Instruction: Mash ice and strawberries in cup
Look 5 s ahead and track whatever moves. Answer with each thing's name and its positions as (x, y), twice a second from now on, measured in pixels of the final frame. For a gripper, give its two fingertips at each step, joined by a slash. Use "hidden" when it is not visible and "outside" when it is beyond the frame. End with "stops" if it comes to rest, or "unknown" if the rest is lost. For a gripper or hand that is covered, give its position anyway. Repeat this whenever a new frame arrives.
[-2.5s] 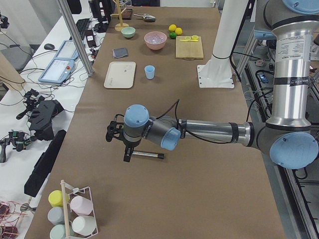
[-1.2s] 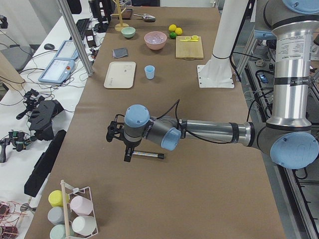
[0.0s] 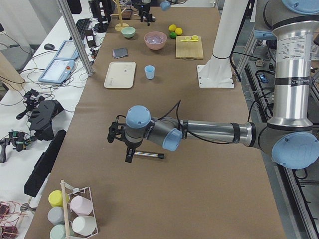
clear ice cube: (153, 41) (153, 41) (153, 41) (153, 41) (153, 41) (153, 41) (152, 40) (152, 39) (151, 41) (151, 47) (151, 53)
robot's right gripper: (148, 28)/(142, 24) (152, 40)/(145, 36) (154, 42)/(148, 39) (155, 43)/(150, 41) (154, 43)/(152, 41) (154, 42)/(152, 41) (154, 43)/(152, 42) (153, 43)/(152, 41) (150, 39)/(149, 37) (150, 44)/(149, 43) (151, 52)/(151, 51)

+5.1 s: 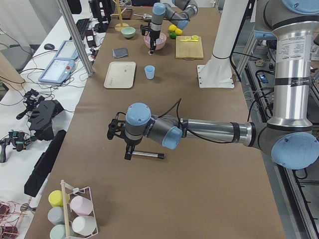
clear ice cube: (151, 54) (152, 59) (153, 64) hidden hidden hidden hidden hidden hidden hidden hidden
robot's right gripper: (151, 54)/(151, 53) (153, 62)/(153, 60) (152, 66)/(152, 64) (151, 68)/(151, 66) (152, 68)/(151, 64) (154, 58)/(152, 53) (155, 45)/(153, 41) (158, 41)/(156, 36) (158, 42)/(157, 37) (159, 43)/(158, 39) (160, 45)/(159, 41)

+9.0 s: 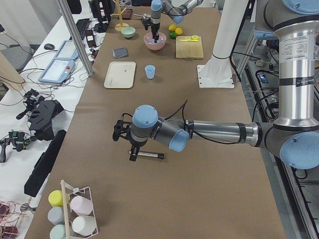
clear ice cube: (154, 42) (154, 42) (154, 42) (154, 42) (154, 42) (154, 42) (153, 41) (152, 40) (152, 42) (151, 46) (151, 53)
robot's right gripper: (156, 43)/(154, 40) (154, 44)/(152, 40) (154, 44)/(151, 41) (154, 44)/(152, 41) (153, 43)/(152, 42) (154, 44)/(152, 41) (154, 44)/(152, 42) (153, 43)/(152, 41) (151, 40)/(150, 39) (151, 46)/(150, 44) (151, 53)/(150, 52)

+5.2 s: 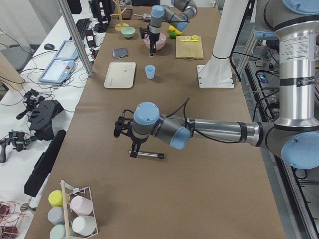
clear ice cube: (152, 56) (151, 60) (151, 64) (151, 68) hidden hidden hidden hidden hidden hidden hidden
robot's right gripper: (152, 57)/(151, 55) (152, 63)/(152, 62) (152, 66)/(151, 64) (151, 68)/(150, 65) (150, 62)/(149, 57) (152, 48)/(150, 43) (155, 39)/(153, 34) (156, 37)/(154, 32) (157, 39)/(155, 34) stops

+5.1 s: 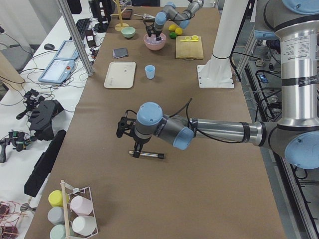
clear ice cube: (155, 40) (155, 40) (155, 40) (154, 39) (153, 38) (152, 36) (151, 45) (153, 57) hidden hidden hidden
robot's right gripper: (157, 41)/(155, 35) (157, 41)/(155, 37) (157, 42)/(155, 38) (156, 41)/(155, 39) (154, 39)/(153, 37) (151, 37)/(150, 35) (150, 45)/(149, 43) (154, 56)/(154, 55) (152, 67)/(152, 65) (148, 67)/(148, 65) (148, 68)/(148, 65)

